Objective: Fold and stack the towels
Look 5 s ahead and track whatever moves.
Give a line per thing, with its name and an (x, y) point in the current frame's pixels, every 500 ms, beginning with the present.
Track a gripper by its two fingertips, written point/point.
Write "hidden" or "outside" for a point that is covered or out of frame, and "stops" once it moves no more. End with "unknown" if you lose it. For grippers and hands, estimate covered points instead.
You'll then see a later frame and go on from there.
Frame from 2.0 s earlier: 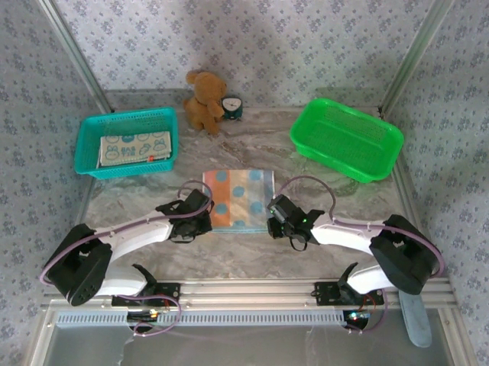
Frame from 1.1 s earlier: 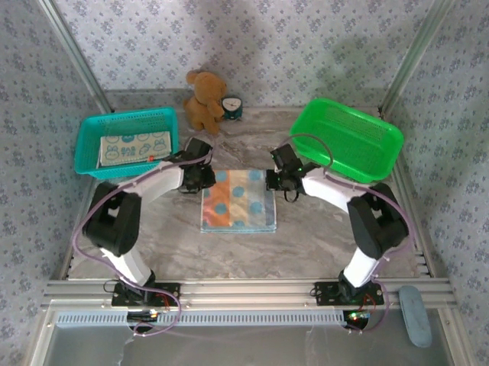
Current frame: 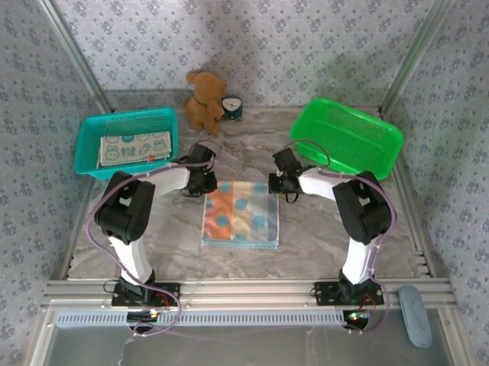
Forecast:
striped towel with blue dots: (241, 214) (242, 222) (242, 227) (242, 227) (242, 227) (242, 227) (242, 227) (244, 225) (241, 206) (239, 204) (238, 210)
robot's left gripper: (208, 189)/(210, 189) (202, 201)/(208, 199) (199, 196)/(208, 193) (200, 199)/(208, 196) (200, 198)/(206, 197) (201, 199)/(208, 197) (206, 200)/(210, 198) (208, 195)/(208, 195) (206, 167)/(207, 167) (201, 183)/(201, 183) (194, 207)/(205, 204)
robot's right gripper: (274, 186)/(276, 186) (275, 192)/(283, 192) (272, 189)/(281, 190) (272, 190)/(279, 191) (273, 191)/(278, 192) (268, 191)/(275, 193) (268, 192)/(274, 193) (274, 190)/(274, 190) (274, 166)/(275, 166) (270, 183)/(270, 183) (267, 199)/(275, 200)

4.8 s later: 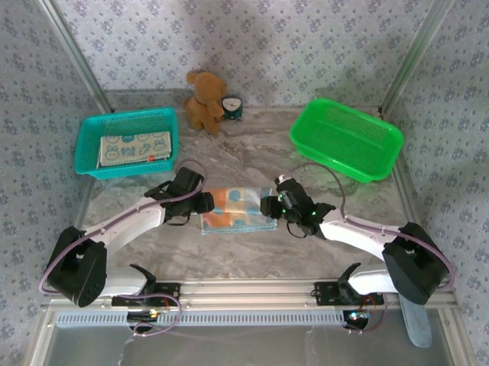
robot's left gripper: (195, 206)/(209, 203) (194, 201)/(203, 198) (199, 202)/(204, 201) (200, 202)/(201, 202) (202, 213)/(202, 212) (198, 218)/(199, 218) (200, 230)/(200, 230) (202, 223)/(202, 223) (204, 232)/(205, 232) (198, 226)/(210, 222) (202, 225)/(215, 222)
robot's right gripper: (263, 203)/(273, 203) (269, 199)/(275, 200) (269, 206)/(272, 206) (275, 199)/(275, 199) (279, 204)/(279, 204) (275, 221)/(275, 221) (278, 224)/(279, 224) (280, 213)/(280, 213) (282, 223)/(283, 223) (274, 218)/(286, 218) (268, 216)/(280, 216)

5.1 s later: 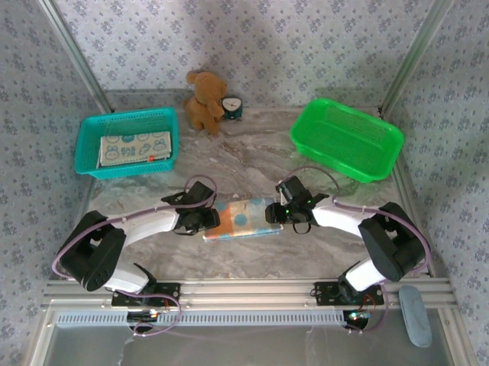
striped towel with blue dots: (241, 219) (241, 219) (222, 209) (203, 199) (174, 165) (184, 126) (172, 125) (161, 123) (158, 124) (153, 128) (138, 142)
robot's left gripper: (203, 225)/(215, 222) (203, 226)/(214, 223) (205, 222)/(206, 221) (187, 190)/(187, 190) (153, 144)/(154, 144) (165, 106)/(165, 106) (154, 109)/(155, 109) (135, 109)/(135, 109) (133, 111)/(133, 111) (124, 118)/(125, 118) (112, 127)/(113, 126)
robot's right gripper: (268, 216)/(280, 216) (268, 216)/(280, 215) (267, 206)/(292, 207) (273, 197)/(299, 199) (272, 185)/(298, 186) (275, 184)/(301, 187) (275, 183)/(301, 186) (271, 183)/(297, 186) (265, 180)/(290, 183) (264, 181)/(290, 183) (264, 185)/(290, 187)

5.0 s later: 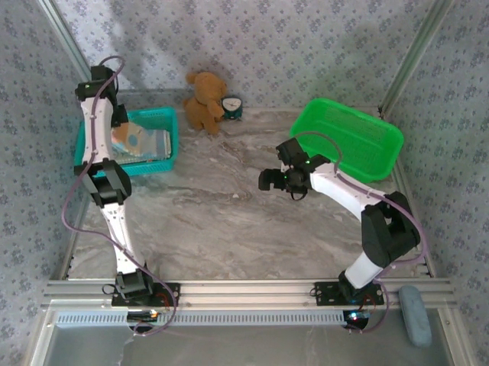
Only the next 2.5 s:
robot's left gripper: (112, 126)/(113, 126) (100, 133)/(127, 129) (122, 128)/(152, 122) (125, 202)/(152, 191) (127, 187)/(153, 180) (135, 180)/(161, 175)
robot's right gripper: (264, 185)/(290, 187) (263, 184)/(289, 186) (276, 177)/(302, 180) (315, 188)/(344, 190) (327, 179)/(354, 181) (329, 175)/(355, 176)

